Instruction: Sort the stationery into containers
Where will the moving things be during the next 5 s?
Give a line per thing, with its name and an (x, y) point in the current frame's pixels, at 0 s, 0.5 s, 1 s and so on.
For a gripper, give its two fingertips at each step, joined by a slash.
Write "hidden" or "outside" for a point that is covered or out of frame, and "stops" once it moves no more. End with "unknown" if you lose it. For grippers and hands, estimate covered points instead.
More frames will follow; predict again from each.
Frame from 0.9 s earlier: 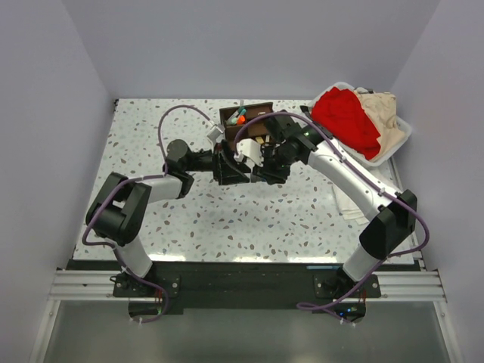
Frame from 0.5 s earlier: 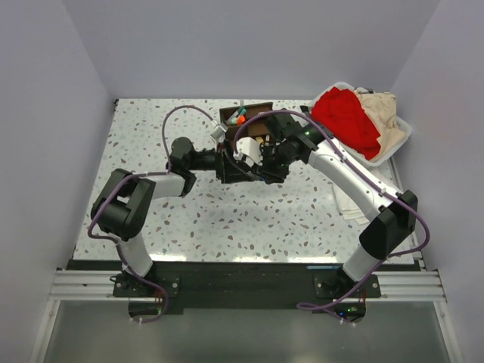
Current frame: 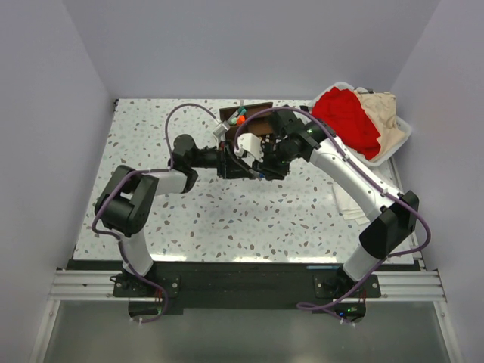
grey glue stick with blue cap: (258, 175) (254, 172) (241, 169) (231, 158) (236, 155) (240, 156) (241, 154) (242, 151) (244, 130) (258, 114) (266, 130)
robot's left gripper: (253, 171)/(253, 175) (249, 169)/(248, 172) (235, 168)/(233, 168) (224, 158)/(223, 159) (228, 154)/(227, 155) (234, 155)/(233, 156) (235, 152)/(234, 154) (235, 151)/(234, 152) (232, 148)/(229, 151) (208, 139)/(210, 145) (189, 134)/(202, 142)
robot's right gripper: (267, 178)/(267, 170) (265, 181)/(266, 166) (276, 164)/(282, 152) (265, 157)/(270, 163) (256, 141)/(260, 148) (249, 146)/(253, 151) (245, 149)/(249, 154) (245, 151)/(249, 154) (248, 141)/(251, 142) (265, 116)/(269, 112) (271, 130)/(272, 123)

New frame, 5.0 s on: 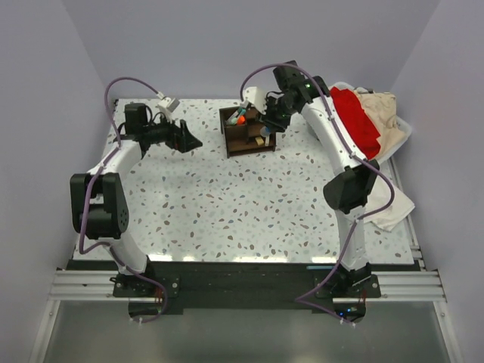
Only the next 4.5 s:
robot's left gripper: (188, 135)/(202, 143) (188, 141)/(201, 149) (188, 144)/(201, 152) (188, 144)/(201, 152) (188, 145)/(201, 153) (188, 145)/(201, 153) (188, 145)/(201, 153) (188, 145)/(201, 153) (188, 145)/(201, 153) (167, 118)/(188, 125)
robot's right gripper: (271, 130)/(272, 123) (269, 129)/(269, 122) (266, 129)/(266, 122) (265, 125)/(265, 118) (265, 126)/(265, 118) (265, 129)/(264, 122) (263, 132)/(263, 116) (260, 126)/(261, 106) (257, 121)/(260, 100) (267, 87)/(291, 77)

